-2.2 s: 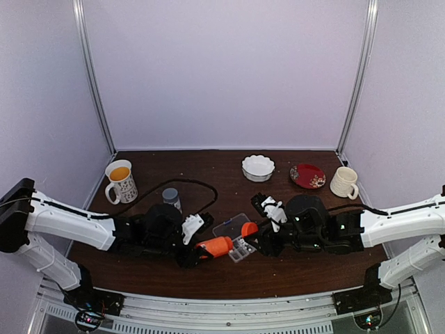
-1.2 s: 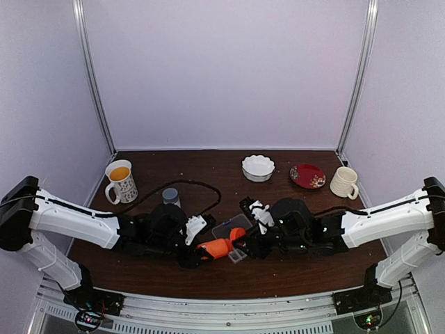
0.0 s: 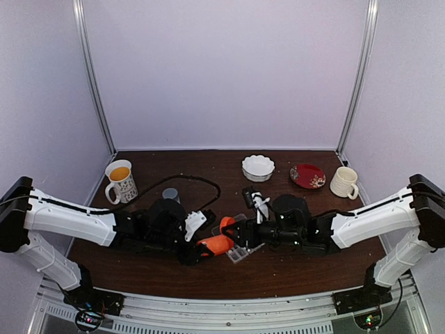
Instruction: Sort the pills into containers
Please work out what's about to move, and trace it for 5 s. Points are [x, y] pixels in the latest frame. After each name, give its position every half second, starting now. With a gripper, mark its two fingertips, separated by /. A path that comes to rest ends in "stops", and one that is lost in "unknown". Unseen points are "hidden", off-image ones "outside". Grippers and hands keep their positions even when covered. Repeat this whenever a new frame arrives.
orange pill bottle: [215, 246] [214, 246] [214, 247] [214, 247] [215, 248] [216, 249] [217, 251] [218, 253] stops
orange bottle cap: [227, 225] [230, 226] [229, 230] [228, 234] [233, 233] [239, 232] [238, 236] [237, 240] [235, 237] [233, 240] [233, 243]
robot's left gripper: [203, 243]/[212, 255] [203, 243]/[212, 255] [203, 243]/[212, 255] [202, 244]/[211, 256] [204, 242]/[213, 254] [205, 245]/[213, 257] [208, 248]/[216, 260] stops
robot's right gripper: [223, 230]/[233, 227] [226, 229]/[237, 226] [226, 237]/[237, 233] [224, 240]/[235, 236] [227, 229]/[238, 225] [235, 235]/[245, 231] [234, 240]/[244, 235] [232, 252]/[242, 246] [229, 247]/[240, 241] [232, 236]/[242, 230] [233, 241]/[244, 236]

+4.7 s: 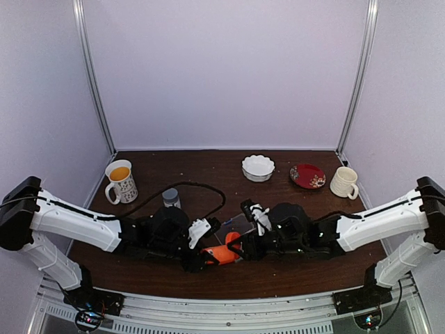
orange pill bottle: [220, 255] [221, 253] [222, 251] [222, 248] [220, 233] [219, 219] [221, 215] [223, 216] [229, 222] [234, 226] [233, 224]
orange bottle cap: [233, 241] [233, 244] [238, 240] [249, 225] [260, 215] [265, 211] [259, 207] [251, 206] [256, 215] [261, 224] [260, 225]
robot's left gripper: [209, 251]/[217, 263] [211, 249]/[220, 261] [211, 249]/[219, 261] [212, 248]/[221, 259] [209, 229]/[216, 243] [211, 212]/[214, 226] [211, 210]/[209, 224] [216, 212]/[210, 227] [224, 217]/[216, 229] [229, 225]/[221, 234] [231, 221]/[219, 231]
robot's right gripper: [229, 246]/[240, 241] [231, 234]/[242, 229] [232, 242]/[243, 237] [245, 225]/[256, 220] [257, 223]/[266, 213] [264, 222]/[269, 207] [267, 212]/[269, 194] [252, 216]/[251, 196] [258, 226]/[254, 201] [262, 239]/[258, 212] [260, 241]/[259, 213]

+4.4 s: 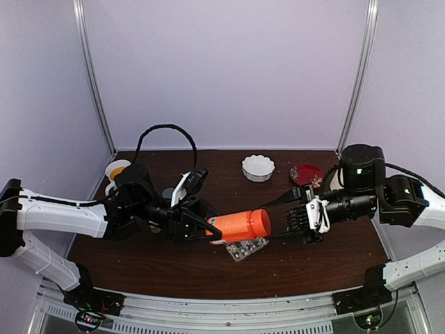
orange pill bottle: [234, 227] [233, 224] [232, 221] [235, 208] [238, 195] [237, 182] [236, 169] [242, 180] [250, 197] [252, 213] [250, 216]
orange bottle cap: [261, 223] [260, 225] [259, 227] [263, 213] [268, 198] [268, 188] [267, 178] [273, 184] [280, 194] [266, 191] [260, 200]
robot's left gripper: [229, 224]/[221, 234] [231, 220]/[220, 230] [229, 216]/[217, 223] [231, 210]/[217, 216] [233, 188]/[225, 201] [240, 186]/[233, 199] [233, 164]/[224, 173] [235, 167]/[227, 175] [251, 200]/[241, 214] [261, 225]/[260, 238] [254, 224]/[257, 239]
robot's right gripper: [263, 238]/[258, 212] [261, 240]/[260, 212] [257, 239]/[258, 213] [258, 234]/[260, 209] [264, 215]/[268, 186] [271, 216]/[276, 187] [262, 189]/[267, 163] [266, 190]/[269, 161] [278, 211]/[276, 177] [254, 208]/[256, 182] [260, 210]/[262, 189]

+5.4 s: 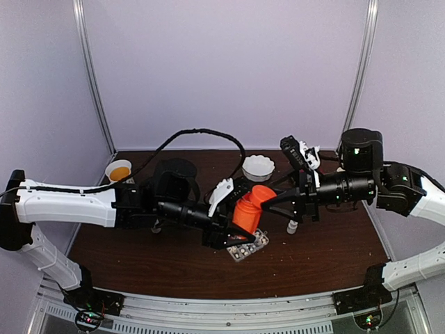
orange pill bottle: [246, 216] [244, 222] [242, 226] [242, 223] [242, 222] [242, 222] [242, 223] [242, 224] [240, 223] stops
orange bottle cap: [264, 198] [264, 205] [267, 215] [261, 207] [256, 204] [254, 206] [252, 207] [253, 209] [259, 212] [259, 209] [252, 209]
robot's left gripper: [250, 224]/[253, 239] [248, 227]/[250, 243] [243, 232]/[245, 248] [244, 227]/[247, 244] [244, 227]/[247, 244] [243, 230]/[245, 247] [242, 229]/[245, 245] [243, 232]/[245, 248] [240, 229]/[242, 244] [238, 226]/[241, 241] [242, 226]/[244, 241]
robot's right gripper: [262, 205]/[265, 189] [264, 212]/[265, 197] [269, 226]/[269, 210] [265, 214]/[266, 200] [254, 210]/[255, 196] [254, 214]/[254, 200] [252, 218]/[252, 204] [255, 222]/[255, 206] [267, 223]/[265, 207] [263, 218]/[262, 203] [252, 210]/[251, 195]

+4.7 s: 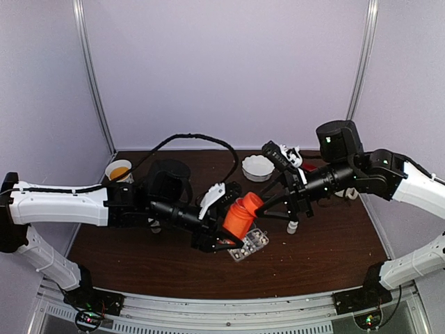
orange pill bottle: [238, 221] [240, 227] [238, 228] [237, 228] [240, 224] [243, 230] [241, 229] [238, 229] [239, 235] [232, 218] [228, 197]
orange bottle cap: [254, 205] [250, 213] [249, 215] [249, 216] [255, 213] [261, 218] [258, 217] [256, 218] [257, 226] [250, 208] [248, 189]
robot's left gripper: [239, 228]/[242, 243] [240, 232]/[241, 248] [237, 236]/[238, 252] [236, 233]/[237, 249] [237, 227]/[238, 244] [242, 234]/[239, 251] [242, 236]/[237, 253] [238, 232]/[233, 250] [238, 242]/[232, 257] [229, 217]/[228, 236] [224, 192]/[227, 213]
robot's right gripper: [257, 214]/[256, 200] [253, 218]/[251, 204] [254, 227]/[250, 211] [254, 226]/[251, 210] [260, 224]/[256, 207] [267, 233]/[260, 209] [267, 235]/[258, 209] [264, 232]/[255, 207] [266, 240]/[254, 215] [253, 221]/[250, 199] [247, 197]/[253, 188]

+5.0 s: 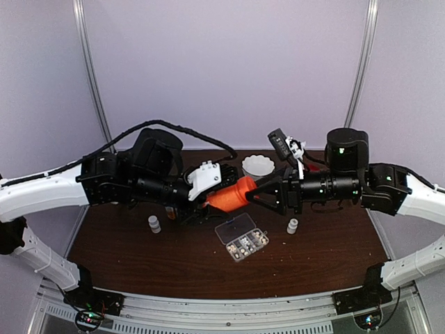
orange pill bottle: [228, 197] [234, 199] [241, 215] [244, 219] [243, 218] [239, 215] [232, 202] [232, 194] [234, 196] [238, 209] [241, 216]
orange bottle cap: [248, 189] [253, 190] [258, 208] [262, 212] [261, 211] [257, 208] [252, 196] [252, 188] [254, 190] [259, 204] [261, 211]
robot's left gripper: [223, 192]/[227, 213] [233, 195]/[234, 216] [239, 222]/[236, 241] [241, 221]/[238, 240] [242, 223]/[238, 242] [239, 221]/[237, 239] [228, 196]/[230, 218] [221, 172]/[225, 195] [224, 182]/[229, 205] [236, 208]/[236, 230] [237, 214]/[237, 236]
robot's right gripper: [247, 197]/[253, 188] [276, 222]/[275, 184] [274, 231]/[263, 189] [268, 235]/[256, 195] [267, 227]/[258, 197] [263, 225]/[256, 201] [250, 202]/[253, 187] [242, 176]/[252, 178] [262, 186]/[271, 177] [273, 220]/[265, 180] [270, 230]/[260, 190]

